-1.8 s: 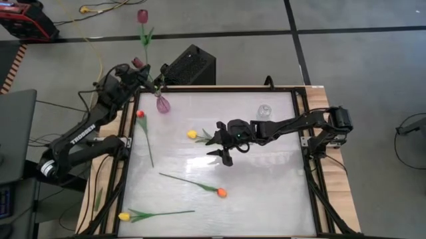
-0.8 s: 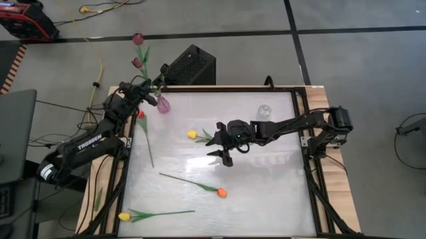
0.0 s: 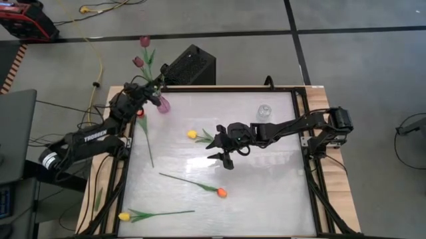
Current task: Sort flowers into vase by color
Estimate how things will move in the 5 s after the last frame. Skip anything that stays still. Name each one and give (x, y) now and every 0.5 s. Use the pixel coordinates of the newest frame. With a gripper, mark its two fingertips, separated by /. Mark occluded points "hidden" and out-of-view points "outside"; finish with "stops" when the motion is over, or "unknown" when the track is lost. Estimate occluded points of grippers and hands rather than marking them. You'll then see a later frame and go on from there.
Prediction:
purple tulip: (150, 68) (157, 70) (159, 72) (164, 76) stops
robot's left gripper: (154, 81)/(154, 81) (159, 85)/(159, 85) (161, 86)/(161, 86) (162, 87)/(162, 87) (159, 88)/(162, 90) (159, 89)/(162, 92) (153, 83)/(157, 86) (155, 89)/(157, 93) (172, 120)/(172, 125) (184, 140)/(184, 145) (190, 142)/(190, 147)
robot's right gripper: (207, 157)/(206, 148) (208, 159)/(206, 150) (208, 159)/(207, 150) (208, 159)/(207, 150) (208, 159)/(207, 150) (207, 156)/(206, 147) (206, 150)/(205, 141) (211, 150)/(211, 142) (214, 150)/(215, 142) (214, 147)/(215, 140) (216, 149)/(218, 143)

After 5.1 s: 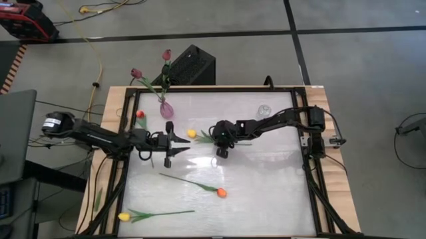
yellow tulip: (215, 140) (216, 139) (233, 116) (252, 90) (258, 81) (257, 84) (256, 91) (256, 95) stops
robot's left gripper: (191, 143)/(190, 147) (192, 144)/(192, 149) (192, 144)/(192, 149) (192, 144)/(192, 149) (192, 141)/(192, 146) (192, 138)/(192, 143) (192, 138)/(192, 143) (191, 142)/(192, 146) (178, 162)/(177, 166) (162, 184)/(161, 189) (165, 212)/(164, 216)
robot's right gripper: (216, 148)/(217, 145) (218, 143)/(218, 142) (233, 122)/(233, 122) (257, 91)/(257, 91) (262, 85)/(262, 85) (261, 89)/(261, 89) (264, 97)/(268, 93) (259, 115)/(263, 107) (244, 146)/(243, 137) (236, 170)/(234, 161) (236, 191)/(233, 181)

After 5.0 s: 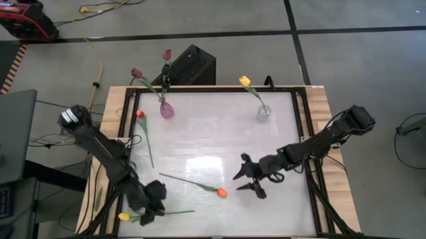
yellow tulip: (152, 214) (152, 214) (152, 214) (158, 210) (185, 190) (201, 176) (204, 171) (204, 172) (204, 173) (212, 191) (239, 137)
robot's left gripper: (165, 211)/(164, 215) (161, 214)/(161, 217) (159, 213)/(158, 217) (165, 204)/(165, 204) (196, 183)/(196, 183) (208, 170)/(208, 170) (209, 168)/(209, 168) (210, 169)/(210, 169) (210, 169)/(210, 169) (213, 161)/(213, 165) (207, 155)/(208, 160)
robot's right gripper: (236, 189)/(233, 179) (238, 210)/(234, 199) (239, 210)/(235, 200) (242, 214)/(238, 204) (244, 213)/(239, 202) (228, 181)/(225, 175) (221, 159)/(219, 153) (220, 156)/(218, 150) (219, 157)/(218, 155) (228, 175)/(228, 175) (246, 150)/(246, 150)

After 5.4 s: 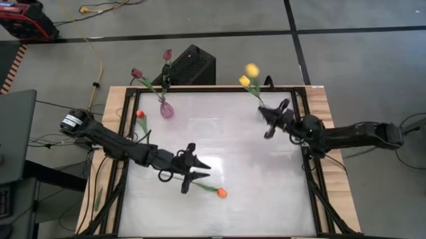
yellow tulip: (260, 94) (264, 88) (269, 81) (274, 74) (270, 74) (263, 80) (260, 85) (260, 88) stops
robot's left gripper: (211, 168)/(211, 174) (210, 184)/(209, 189) (208, 191)/(206, 196) (209, 189)/(206, 195) (209, 188)/(207, 193) (209, 188)/(207, 193) (209, 188)/(207, 194) (209, 188)/(207, 194) (193, 193)/(191, 198) (194, 180)/(193, 186) (194, 181)/(193, 186)
robot's right gripper: (258, 108)/(258, 108) (265, 90)/(265, 90) (267, 91)/(267, 91) (268, 93)/(269, 92) (265, 91)/(265, 91) (262, 95)/(263, 94) (260, 95)/(265, 93) (256, 99)/(262, 95) (232, 152)/(233, 144) (235, 198)/(233, 189) (241, 212)/(239, 204)

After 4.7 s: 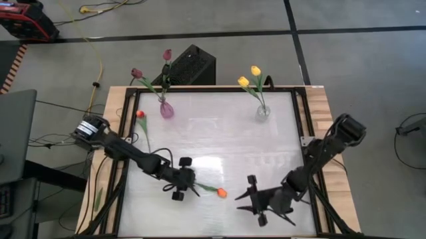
orange tulip: (198, 185) (198, 183) (208, 167) (215, 169) (216, 170) (218, 161) (219, 155) (222, 156) (238, 149) (270, 110) (281, 96)
robot's left gripper: (195, 180)/(194, 185) (193, 183)/(193, 184) (201, 169)/(201, 169) (213, 172)/(213, 172) (213, 172)/(213, 172) (215, 162)/(215, 162) (216, 156)/(216, 156) (217, 157)/(217, 157) (209, 146)/(209, 154) (208, 151)/(208, 159) (208, 152)/(209, 160)
robot's right gripper: (237, 208)/(235, 199) (242, 212)/(240, 204) (252, 222)/(249, 213) (231, 198)/(231, 189) (216, 181)/(215, 172) (212, 170)/(212, 161) (211, 163)/(211, 155) (211, 158)/(211, 158) (233, 155)/(233, 155) (267, 112)/(267, 112) (277, 98)/(277, 98)

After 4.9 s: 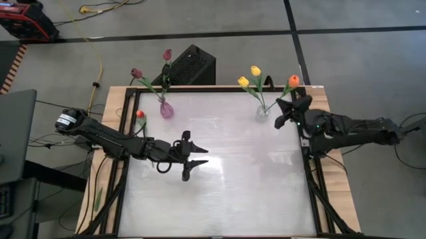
orange tulip: (281, 96) (279, 93) (277, 93) (275, 99) (273, 105) stops
red-orange tulip: (146, 135) (146, 135) (146, 135) (146, 135) (146, 135) (146, 135) (146, 135) (146, 135) (147, 135) (150, 139) (174, 157)
robot's left gripper: (209, 152)/(209, 160) (208, 152)/(209, 160) (208, 152)/(208, 161) (208, 152)/(209, 160) (208, 153)/(208, 161) (203, 158)/(203, 166) (173, 151)/(178, 156) (149, 137)/(155, 139) (146, 137)/(152, 138) (150, 139)/(150, 139) (169, 159)/(169, 159)
robot's right gripper: (277, 99)/(277, 99) (275, 95)/(276, 95) (273, 96)/(273, 96) (273, 97)/(275, 96) (269, 109)/(277, 103) (275, 130)/(279, 124) (263, 155)/(265, 147) (259, 172)/(261, 162) (259, 175)/(261, 164) stops

